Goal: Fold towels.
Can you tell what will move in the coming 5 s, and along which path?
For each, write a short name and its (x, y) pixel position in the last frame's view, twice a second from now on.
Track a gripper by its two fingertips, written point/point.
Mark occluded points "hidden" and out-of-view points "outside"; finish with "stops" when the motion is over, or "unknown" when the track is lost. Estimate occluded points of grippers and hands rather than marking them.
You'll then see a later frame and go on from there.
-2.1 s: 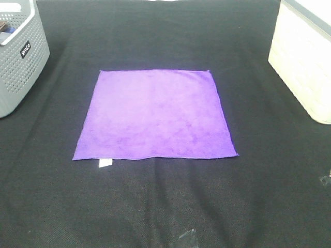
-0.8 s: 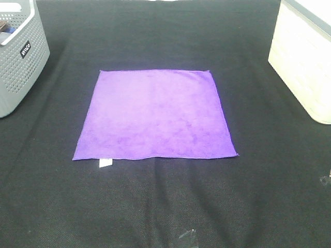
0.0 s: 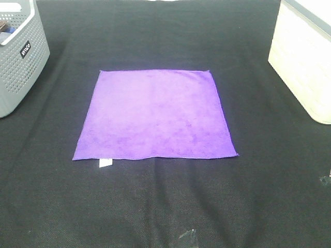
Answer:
left gripper: outside outside outside outside outside outside (23, 101)/(0, 119) (24, 97)/(0, 116) (24, 93)/(0, 113) (44, 119)/(8, 139) (62, 129)/(29, 145)
right gripper: outside outside outside outside outside (291, 102)/(328, 125) (252, 74)/(287, 96) (250, 74)/(284, 99) (248, 75)/(281, 102) (239, 101)/(272, 125) (236, 114)/(268, 135)

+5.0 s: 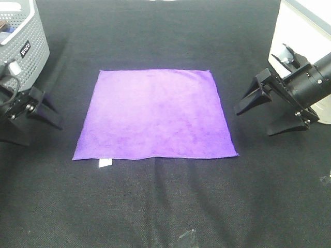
purple towel: (156, 115) (156, 115) (156, 115) (156, 115) (158, 115) (156, 115) (156, 115) (157, 115) (156, 113) (155, 111) (155, 107)
left gripper: (62, 129)/(29, 145) (75, 129)/(44, 145) (84, 133)/(54, 148) (100, 136)/(72, 148) (123, 137)/(96, 147) (127, 137)/(100, 147) (121, 145)/(106, 149) (114, 149)/(111, 149) (110, 135)/(107, 135) (107, 121)/(104, 121) (108, 108)/(106, 109)
right gripper: (236, 114)/(268, 135) (234, 120)/(262, 140) (231, 124)/(257, 143) (221, 129)/(246, 142) (204, 136)/(227, 142) (196, 140)/(215, 142) (200, 145)/(210, 146) (205, 146)/(208, 146) (205, 129)/(208, 128) (205, 111)/(208, 111) (204, 97)/(207, 97)

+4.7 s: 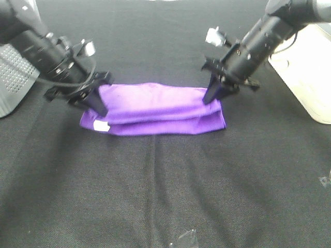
purple towel: (154, 110) (155, 104) (156, 100) (157, 100) (156, 101) (156, 100) (156, 100) (156, 100) (156, 100) (158, 100) (161, 100)
left gripper: (105, 114)/(103, 114) (110, 103)/(108, 104) (115, 94)/(113, 94) (120, 93)/(117, 93) (118, 88)/(103, 91) (104, 83)/(82, 86) (93, 89)/(72, 96) (95, 93)/(75, 101) (100, 96)/(80, 104) (116, 97)/(96, 103) (131, 95)/(113, 98)
right gripper: (205, 103)/(208, 103) (203, 91)/(207, 91) (202, 82)/(205, 82) (203, 85)/(207, 85) (202, 87)/(218, 90) (208, 79)/(229, 83) (211, 73)/(234, 78) (211, 73)/(235, 78) (211, 73)/(235, 78) (211, 73)/(235, 79) (212, 68)/(236, 74)

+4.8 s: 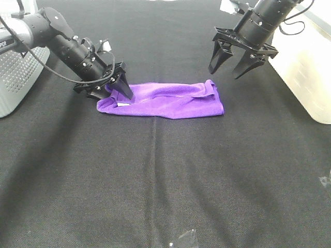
purple towel: (161, 100) (160, 98) (158, 97) (158, 95) (173, 101) (175, 99) stops
left gripper: (131, 98)/(111, 102) (130, 90)/(116, 93) (129, 83)/(121, 85) (131, 77)/(128, 78) (171, 99)/(169, 100) (197, 89)/(185, 91) (215, 79)/(196, 82) (185, 71)/(167, 72) (130, 64)/(107, 65) stops
right gripper: (211, 73)/(235, 79) (215, 61)/(239, 66) (218, 48)/(243, 54) (222, 36)/(247, 41) (227, 19)/(254, 24) (226, 14)/(253, 20) (227, 7)/(254, 14) (220, 12)/(244, 17) (195, 47)/(210, 50) (185, 83)/(193, 85) (187, 97)/(191, 100)

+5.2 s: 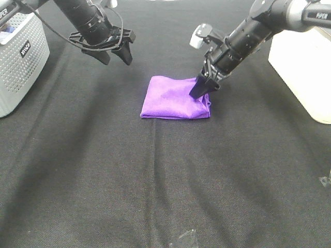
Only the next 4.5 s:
left gripper: (129, 65)/(107, 65) (130, 65)/(108, 65) (130, 65)/(108, 65) (111, 42)/(83, 40) outside outside outside outside outside outside
right gripper: (191, 96)/(195, 99) (203, 97)/(207, 100) (203, 98)/(208, 102) (250, 49)/(272, 50) outside outside outside outside outside outside

